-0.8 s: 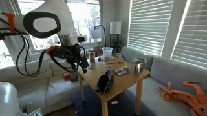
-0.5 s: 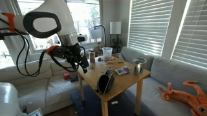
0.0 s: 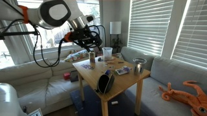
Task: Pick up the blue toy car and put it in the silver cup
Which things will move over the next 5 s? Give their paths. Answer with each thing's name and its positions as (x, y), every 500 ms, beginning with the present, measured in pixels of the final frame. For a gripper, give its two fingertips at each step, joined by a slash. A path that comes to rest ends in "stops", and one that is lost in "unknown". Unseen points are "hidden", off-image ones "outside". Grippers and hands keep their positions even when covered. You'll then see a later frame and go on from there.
blue toy car: (108, 72) (108, 72) (108, 72) (108, 72) (108, 72) (109, 71) (117, 50) (135, 35) (136, 45) (140, 52) (146, 60)
gripper: (101, 51)/(90, 52) (112, 59)/(101, 58) (115, 71)/(105, 70) (115, 71)/(105, 71) (112, 72)/(105, 71) (111, 71)/(107, 71) (120, 50)/(116, 51) (139, 32)/(134, 35) (139, 44)/(134, 45) (144, 51)/(138, 51) (144, 56)/(139, 56)

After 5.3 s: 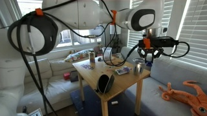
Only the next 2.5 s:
blue toy car: (149, 64) (151, 65) (153, 67) (147, 61) (140, 58) hidden
gripper: (152, 63)/(146, 63) (156, 66)/(150, 66) (156, 66)/(150, 66) (149, 58)/(143, 59) (143, 57)/(138, 58) (147, 49)/(136, 52)

